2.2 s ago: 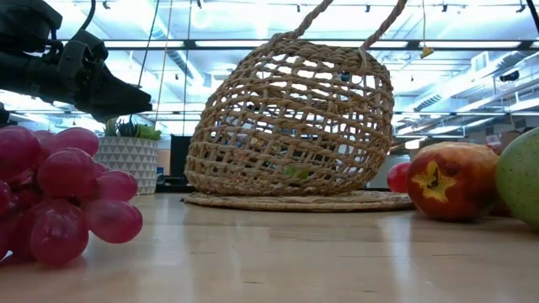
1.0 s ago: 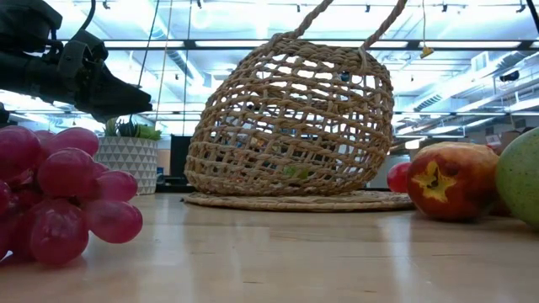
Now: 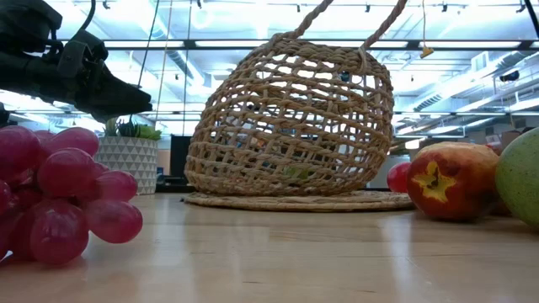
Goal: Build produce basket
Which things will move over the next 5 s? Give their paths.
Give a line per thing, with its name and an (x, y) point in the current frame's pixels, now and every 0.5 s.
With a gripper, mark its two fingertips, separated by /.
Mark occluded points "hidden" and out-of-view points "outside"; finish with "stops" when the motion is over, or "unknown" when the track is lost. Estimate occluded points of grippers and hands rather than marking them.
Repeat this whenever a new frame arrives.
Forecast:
yellow bell pepper: hidden hidden hidden hidden (303, 5) (315, 22) (318, 27) (314, 51) (304, 79) (295, 102) (293, 107)
robot's right gripper: outside outside outside outside outside/(303, 29) (317, 36)/(311, 52) (324, 37)/(316, 43) (315, 68)/(307, 62) (307, 103)/(295, 94) (300, 124)/(290, 117) (297, 135)/(289, 129)

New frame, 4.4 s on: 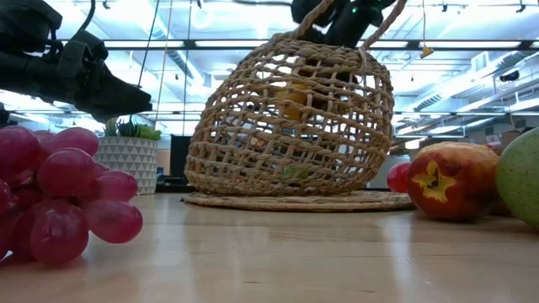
yellow bell pepper: (296, 101) (294, 106) (292, 111) (290, 116) (332, 162) (327, 163) stops
robot's right gripper: (301, 118)/(290, 111) (296, 135)/(289, 128) (288, 131)/(285, 126) (287, 131)/(289, 129) (295, 135)/(295, 132) (292, 111)/(293, 109) (299, 69)/(298, 74) (334, 17)/(336, 35) outside outside outside/(481, 16)

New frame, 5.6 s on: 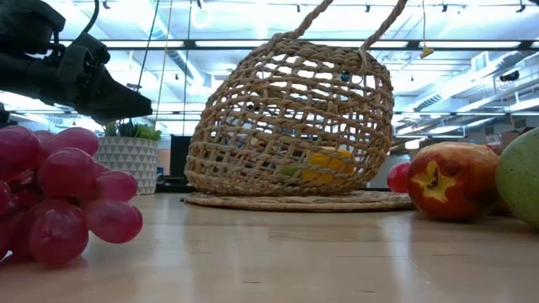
green pear: (536, 178) (536, 178) (532, 177) (537, 168) (458, 127) (378, 86) (330, 61) hidden hidden hidden (309, 0)
red pomegranate: (454, 181) (454, 181) (454, 181) (454, 181) (442, 179) (429, 178) (422, 177) stops
robot's right gripper: outside outside outside/(535, 191) outside/(521, 173) (493, 149)/(478, 165) (394, 89)/(390, 126) outside/(269, 24) outside outside outside outside

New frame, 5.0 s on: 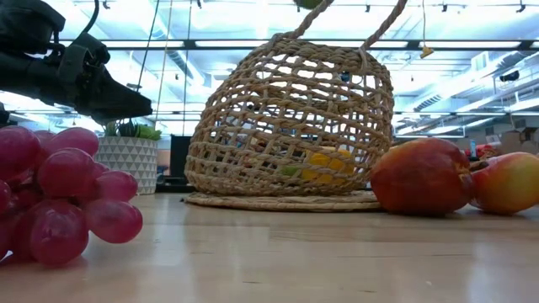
green pear: (309, 0) (315, 3) (320, 6) (323, 15) (323, 31) (309, 32) (306, 26) (300, 48) (293, 77) (287, 106) (283, 132)
robot's right gripper: outside (306, 2)/outside (315, 12)/outside (312, 15)/(321, 2) (311, 23)/(330, 28) (295, 13)/(310, 45) (295, 7)/(304, 42) (293, 27)/(306, 61) (273, 64)/(289, 96) (272, 81)/(288, 111) (263, 117)/(284, 145)

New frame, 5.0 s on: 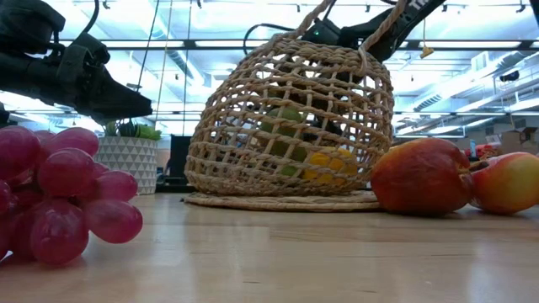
green pear: (283, 132) (268, 157) (242, 157) stops
robot's right gripper: (263, 117)/(284, 145) (255, 104)/(276, 140) (267, 50)/(279, 94) outside/(299, 1) outside outside outside outside/(463, 10) (487, 69)/(497, 84) (443, 133)/(470, 138) (389, 161)/(420, 152)

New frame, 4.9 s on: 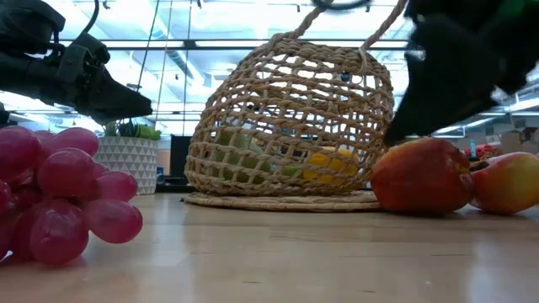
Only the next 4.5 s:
red pomegranate: (422, 177) (422, 178) (369, 89) (316, 0) hidden hidden hidden (308, 19) stops
robot's right gripper: (387, 142)/(419, 137) (401, 187)/(431, 178) (399, 154)/(426, 159) outside outside outside outside/(315, 2) (304, 10)/(312, 22) (312, 29)/(305, 3) (316, 39)/(301, 1)

